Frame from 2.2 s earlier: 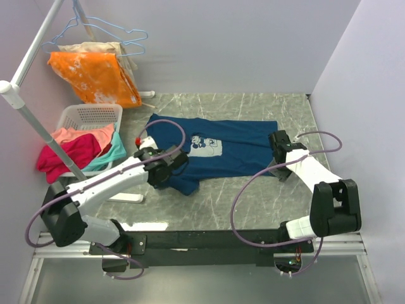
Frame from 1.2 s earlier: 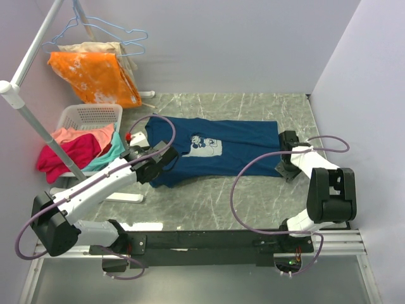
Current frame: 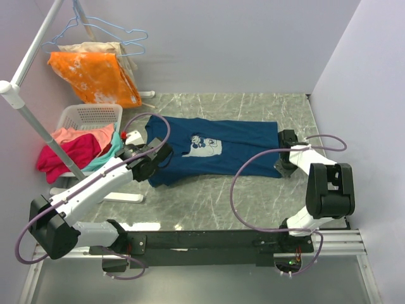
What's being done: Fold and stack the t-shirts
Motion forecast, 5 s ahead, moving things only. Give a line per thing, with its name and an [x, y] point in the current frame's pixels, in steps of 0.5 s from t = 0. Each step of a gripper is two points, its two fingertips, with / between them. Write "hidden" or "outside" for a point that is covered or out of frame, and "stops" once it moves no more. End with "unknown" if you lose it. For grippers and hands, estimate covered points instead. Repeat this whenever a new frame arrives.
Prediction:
robot's left gripper: [145, 173]/[145, 173] [145, 172]/[145, 172] [146, 151]/[146, 151] [148, 137]/[148, 137] [150, 128]/[150, 128] [154, 123]/[154, 123] [152, 120]/[165, 116] [155, 139]/[164, 136] [165, 145]/[172, 142] [166, 147]/[172, 144] [168, 147]/[168, 147]
robot's right gripper: [283, 176]/[283, 176] [288, 180]/[288, 180] [286, 168]/[286, 168] [283, 156]/[283, 156] [281, 150]/[281, 150] [278, 145]/[282, 149] [274, 131]/[279, 135] [261, 131]/[266, 135] [259, 135]/[265, 139] stops

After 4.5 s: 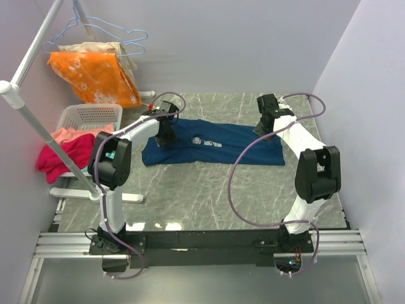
robot's left gripper: [165, 147]/[172, 144] [168, 147]/[168, 147] [170, 130]/[170, 130] [162, 146]/[169, 143] [165, 148]/[170, 146] [167, 151]/[171, 149] [169, 146]/[169, 146] [173, 127]/[173, 127] [179, 131]/[179, 131] [182, 126]/[188, 125] [173, 130]/[189, 127]

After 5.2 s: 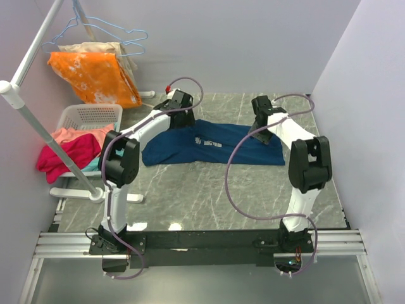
dark blue t-shirt: [210, 143] [210, 143] [210, 143] [212, 148] [215, 155] [215, 157] [220, 151] stops
robot's left gripper: [173, 128]/[190, 124] [171, 138]/[187, 134] [169, 139]/[185, 135] [171, 133]/[186, 129] [175, 129]/[190, 125] [189, 119]/[205, 114] [202, 113]/[215, 108] [208, 108]/[218, 102] [174, 86]/[193, 79] [167, 159]/[187, 156] [177, 164]/[198, 162]
robot's right gripper: [254, 139]/[262, 143] [252, 136]/[261, 140] [253, 144]/[261, 147] [253, 155]/[261, 159] [245, 170]/[254, 173] [238, 178]/[248, 181] [235, 150]/[244, 153] [234, 145]/[244, 148] [229, 130]/[238, 131] [212, 115]/[222, 115] [202, 118]/[217, 117]

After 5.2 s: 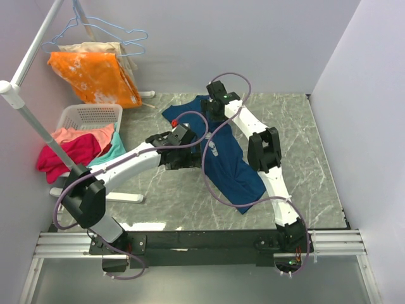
dark blue t-shirt: [218, 151] [224, 150] [230, 149] [230, 149] [230, 149] [230, 149] [230, 149] [230, 149] [230, 149] [230, 149] [226, 153]
robot's left gripper: [179, 168]/[200, 167] [180, 176]/[201, 176] [177, 175]/[198, 175] [199, 171]/[219, 173] [236, 164]/[253, 166] [231, 175]/[249, 176] [231, 160]/[249, 157] [242, 171]/[260, 167] [235, 187]/[252, 181] [236, 194]/[253, 188] [224, 198]/[242, 196]
robot's right gripper: [205, 124]/[220, 122] [212, 127]/[228, 126] [235, 117]/[246, 122] [233, 100]/[244, 106] [259, 48]/[273, 57] [287, 67]/[298, 77] [296, 81]/[307, 92] [301, 81]/[311, 92] [302, 79]/[313, 91] [299, 82]/[309, 94] [297, 85]/[307, 97]

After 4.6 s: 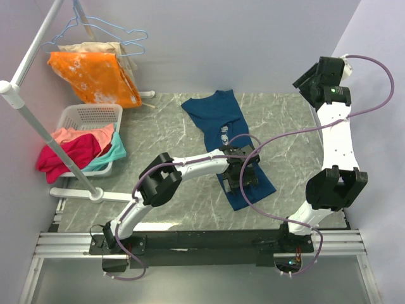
dark blue t-shirt: [230, 149] [225, 154] [220, 159] [217, 163] stops
robot's left gripper: [235, 195]/[252, 190] [217, 202]/[235, 200] [203, 211]/[222, 212] [203, 175]/[224, 170] [187, 155]/[203, 149] [192, 138]/[208, 132] [193, 144]/[209, 138] [191, 141]/[207, 136] [184, 137]/[200, 132] [179, 134]/[194, 130] [177, 125]/[191, 122]
robot's right gripper: [298, 85]/[308, 96] [296, 85]/[306, 96] [293, 85]/[303, 96] [271, 88]/[282, 96] [246, 125]/[258, 131] [234, 154]/[243, 157] [229, 188]/[237, 190] [234, 196]/[241, 198] [239, 199]/[242, 200] [243, 203]/[247, 204] [238, 203]/[242, 204]

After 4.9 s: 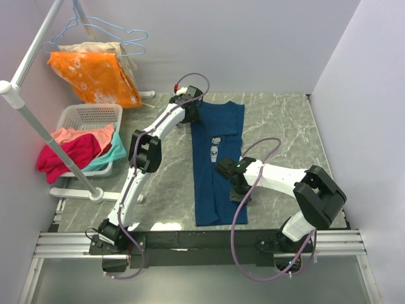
dark blue t-shirt: [218, 163] [215, 159] [214, 158] [214, 158] [214, 158] [214, 158] [214, 158] [214, 157] [213, 153] [213, 142] [213, 135]
robot's left gripper: [177, 126]/[191, 123] [170, 121]/[185, 118] [164, 129]/[180, 124] [178, 183]/[193, 178] [184, 202]/[198, 198] [188, 217]/[197, 216] [190, 217]/[195, 216] [192, 217]/[192, 217] [194, 198]/[194, 198] [195, 175]/[195, 175] [197, 139]/[197, 139]
robot's right gripper: [239, 203]/[242, 204] [232, 194]/[238, 196] [233, 185]/[243, 188] [248, 179]/[253, 182] [238, 197]/[246, 199] [239, 207]/[246, 209] [236, 210]/[242, 211] [238, 211]/[238, 211] [236, 197]/[236, 197] [242, 167]/[242, 167] [235, 133]/[235, 133]

